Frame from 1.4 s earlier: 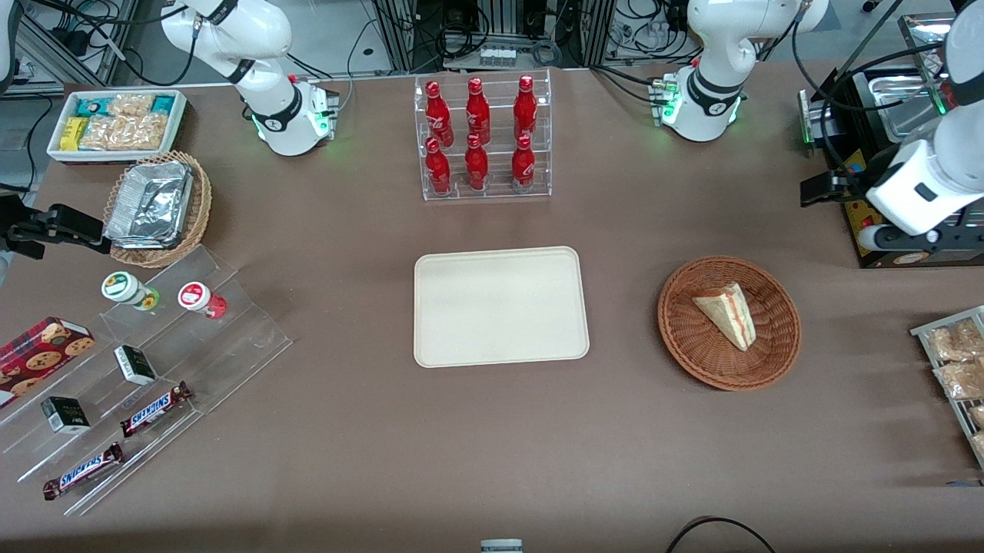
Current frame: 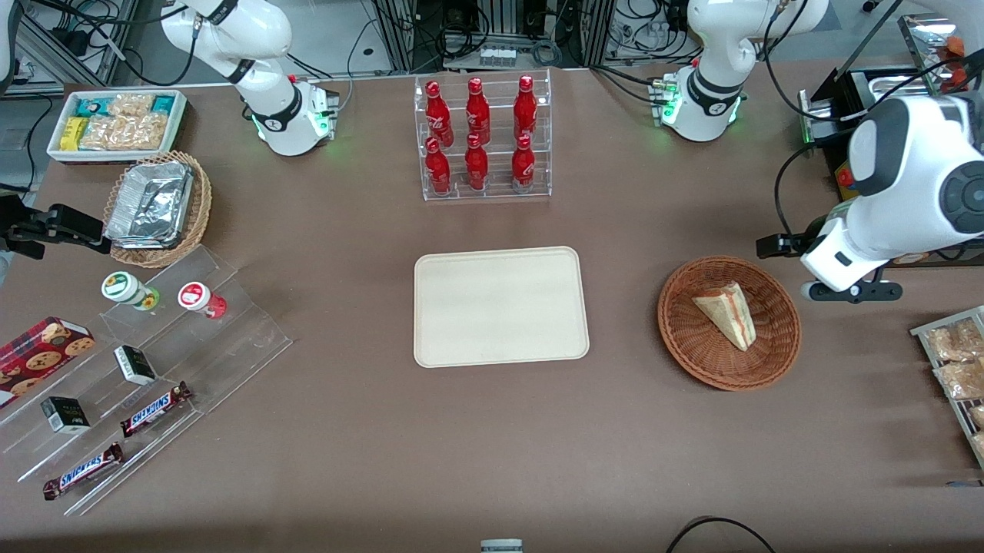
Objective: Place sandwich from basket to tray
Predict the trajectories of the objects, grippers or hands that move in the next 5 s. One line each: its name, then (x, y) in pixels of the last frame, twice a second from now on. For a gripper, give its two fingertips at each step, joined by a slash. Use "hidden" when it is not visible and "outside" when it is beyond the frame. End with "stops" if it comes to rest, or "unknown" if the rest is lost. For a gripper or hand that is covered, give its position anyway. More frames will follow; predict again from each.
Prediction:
triangular sandwich: (727, 313) (727, 313) (727, 313) (727, 313) (727, 313) (728, 314) (721, 315) (674, 318) (585, 314) (523, 310) (504, 305)
gripper: (763, 253)/(814, 252) (747, 269)/(793, 258) (733, 290)/(773, 271) (718, 306)/(756, 287) (712, 312)/(748, 291) (714, 306)/(737, 293) (729, 301)/(739, 296) (667, 295)/(674, 293) (569, 286)/(576, 285) (513, 284)/(520, 284) (499, 282)/(506, 282)

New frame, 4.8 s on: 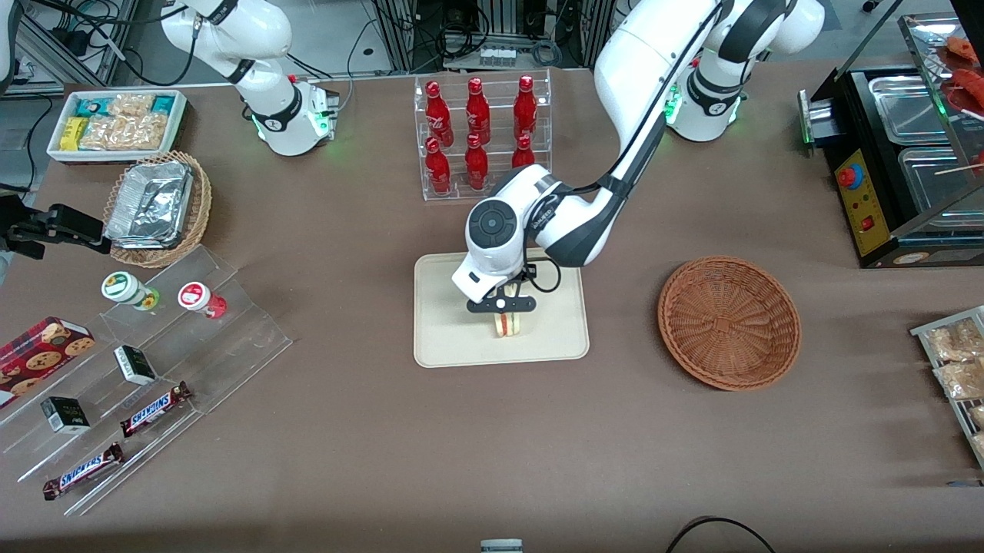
gripper: (502, 284)/(508, 283) (499, 281)/(505, 281) (497, 279)/(503, 278) (482, 280)/(513, 278) (472, 274)/(515, 270) (491, 261)/(539, 258) (548, 284)/(600, 289) (639, 288)/(692, 298) (724, 266)/(780, 275) (772, 230)/(829, 235) (783, 202)/(842, 207)

